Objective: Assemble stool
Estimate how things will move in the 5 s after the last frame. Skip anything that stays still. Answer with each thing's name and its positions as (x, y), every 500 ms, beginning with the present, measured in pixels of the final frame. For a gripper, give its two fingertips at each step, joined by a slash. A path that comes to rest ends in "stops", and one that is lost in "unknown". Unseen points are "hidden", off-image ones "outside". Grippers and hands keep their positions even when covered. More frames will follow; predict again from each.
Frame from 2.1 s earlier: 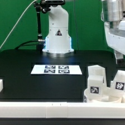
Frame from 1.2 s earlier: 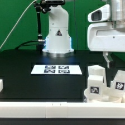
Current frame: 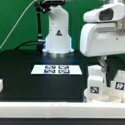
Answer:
white stool leg: (118, 84) (118, 84) (118, 84) (118, 85) (118, 85) (117, 85) (117, 86) (116, 86) (115, 86) (114, 85) (114, 85)
gripper: (109, 72)/outside (112, 73)/outside (118, 76)/(124, 71) (115, 80)/(120, 74) (115, 79)/(118, 76) (114, 79)/(119, 76) (110, 78)/(120, 77) (109, 77)/(123, 78) (110, 77)/(123, 79) (113, 77)/(124, 80) (117, 76)/(123, 80)

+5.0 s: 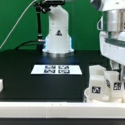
gripper: (117, 76)/(123, 80) (120, 77)/(121, 80) (121, 76)/(122, 82) (122, 71)/outside (117, 68)/outside (112, 68)/outside (108, 71)/outside (108, 72)/outside (112, 75)/outside (112, 76)/(124, 71) (112, 80)/(123, 75)

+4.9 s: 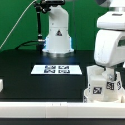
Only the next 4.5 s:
white stool leg: (112, 85) (112, 85) (111, 85) (112, 85) (112, 85) (115, 85) (116, 85) (117, 86) stops
white stool leg: (97, 88) (96, 88) (95, 88) (93, 87) (89, 85) (91, 86) (94, 86) (96, 87) (95, 87) (94, 87)
white stool leg: (96, 79) (96, 79) (96, 78) (96, 78) (97, 78) (99, 78) stops
round white stool seat: (102, 97) (102, 97) (101, 97) (100, 96) (99, 96) (101, 96) (102, 96) stops
gripper: (113, 80)/(124, 74) (111, 82)/(122, 77) (113, 80)/(119, 78) (111, 80)/(120, 78) (107, 79)/(120, 79) (108, 78)/(121, 80) (110, 77)/(121, 81) (114, 77)/(119, 81) (117, 78)/(116, 81) (117, 78)/(116, 82)

